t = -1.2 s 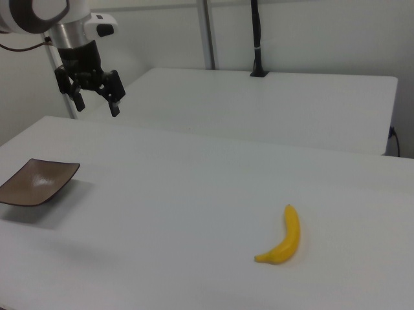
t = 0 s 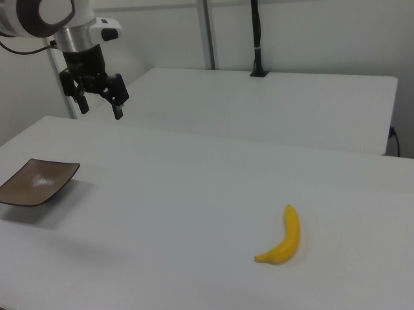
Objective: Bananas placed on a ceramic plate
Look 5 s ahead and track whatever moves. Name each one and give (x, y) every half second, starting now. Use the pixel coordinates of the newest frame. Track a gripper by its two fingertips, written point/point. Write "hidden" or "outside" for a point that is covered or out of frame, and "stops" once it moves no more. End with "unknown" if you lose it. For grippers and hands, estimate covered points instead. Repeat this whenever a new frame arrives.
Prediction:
yellow banana: (287, 241) (287, 241) (287, 241) (287, 241) (287, 241) (287, 241) (288, 241) (289, 242) (271, 232) (196, 197) (121, 162)
gripper: (119, 118)/(88, 113) (143, 115)/(112, 108) (197, 124)/(167, 116) (258, 155)/(224, 147) (290, 196)/(256, 188) (309, 230)/(275, 221) (312, 246)/(279, 238) (307, 248)/(289, 244) (299, 241)/(286, 239) (246, 190)/(234, 188) (148, 140)/(136, 138)

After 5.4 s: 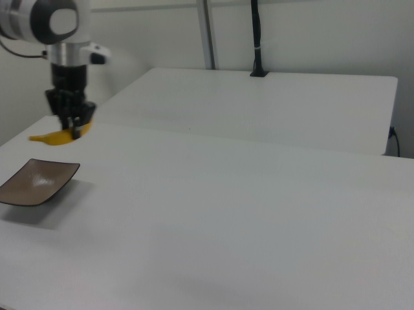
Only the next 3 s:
yellow banana: (64, 136) (49, 154) (34, 172) (37, 181) (41, 188) stops
gripper: (79, 139)/(70, 135) (44, 160)/(38, 155) (33, 179)/(29, 174) (37, 189)/(33, 184) (38, 190)/(29, 177) (47, 158)/(34, 145) (73, 130)/(54, 118)

